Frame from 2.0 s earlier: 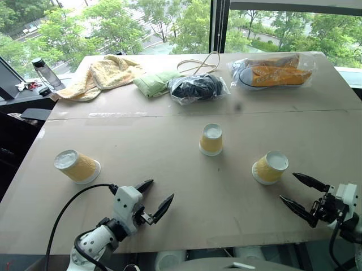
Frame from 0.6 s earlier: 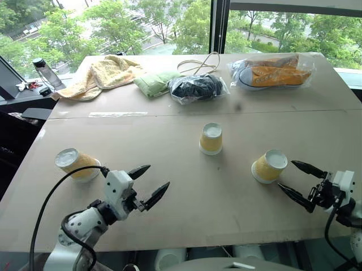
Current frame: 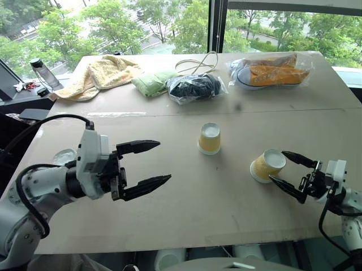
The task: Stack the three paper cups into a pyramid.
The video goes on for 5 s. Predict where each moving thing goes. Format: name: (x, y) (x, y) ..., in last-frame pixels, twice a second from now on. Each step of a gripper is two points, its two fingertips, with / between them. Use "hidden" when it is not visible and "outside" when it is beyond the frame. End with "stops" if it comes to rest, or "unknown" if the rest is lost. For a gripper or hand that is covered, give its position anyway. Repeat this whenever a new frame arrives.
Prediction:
yellow paper cup: (269, 167) (269, 167) (268, 165) (254, 156) (242, 149) (232, 143) (224, 152) (216, 160) (209, 163) (206, 156) (203, 149)
yellow paper cup: (210, 139) (210, 139) (210, 139) (205, 138) (205, 138) (205, 138) (204, 138) (204, 138) (203, 138) (203, 136) (201, 128)
yellow paper cup: (78, 166) (78, 166) (78, 166) (69, 169) stops
left gripper: (160, 143)/(171, 176) (172, 152)/(178, 188) (175, 156)/(181, 193) (165, 156)/(173, 190) (152, 158)/(163, 190) (140, 160)/(154, 188) (138, 161)/(152, 189) (136, 162)/(150, 190) (135, 162)/(148, 189) (136, 159)/(148, 186) (138, 156)/(150, 183)
right gripper: (282, 151)/(269, 176) (278, 150)/(265, 174) (277, 150)/(263, 165) (261, 141)/(248, 155) (249, 133)/(235, 148) (238, 128)/(224, 141) (229, 135)/(217, 152) (219, 143)/(211, 162) (212, 145)/(203, 165) (208, 139)/(200, 159) (204, 130)/(195, 152)

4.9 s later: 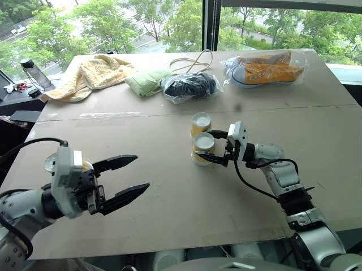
yellow paper cup: (201, 128) (201, 128) (199, 127) (197, 127) (205, 127) (221, 127) (236, 127) (235, 142) (227, 149) (225, 153) (229, 154)
left gripper: (138, 156)/(150, 183) (137, 155)/(149, 182) (134, 150)/(148, 176) (131, 145)/(146, 171) (134, 142)/(148, 167) (139, 138)/(152, 164) (144, 133)/(155, 160) (151, 133)/(159, 161) (154, 131)/(160, 160) (151, 129)/(161, 156) (86, 125)/(117, 129)
right gripper: (204, 131)/(195, 152) (204, 125)/(197, 152) (202, 117)/(195, 141) (200, 109)/(193, 130) (207, 110)/(201, 129) (222, 111)/(216, 128) (237, 112)/(231, 127) (237, 125)/(230, 145) (230, 132)/(222, 157) (233, 133)/(227, 158) (250, 113)/(249, 142)

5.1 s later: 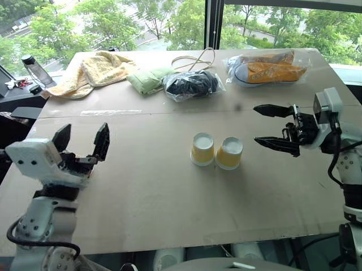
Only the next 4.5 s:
yellow paper cup: hidden (72, 164) (72, 164) (74, 163) (110, 130) (206, 122) (222, 129) (226, 131) (226, 134) (223, 134)
left gripper: (70, 124)/(106, 123) (28, 159)/(68, 148) (42, 157)/(77, 147) (50, 154)/(74, 146) (93, 116)/(114, 116) (213, 99)/(220, 118) (234, 108)/(237, 127) (238, 110)/(240, 129) (233, 108)/(236, 135) (192, 89)/(204, 115)
right gripper: (253, 108)/(254, 139) (265, 117)/(270, 149) (269, 120)/(275, 152) (270, 119)/(275, 152) (273, 119)/(277, 153) (279, 122)/(279, 153) (281, 127)/(274, 155) (282, 126)/(274, 155) (282, 126)/(275, 155) (282, 130)/(276, 157)

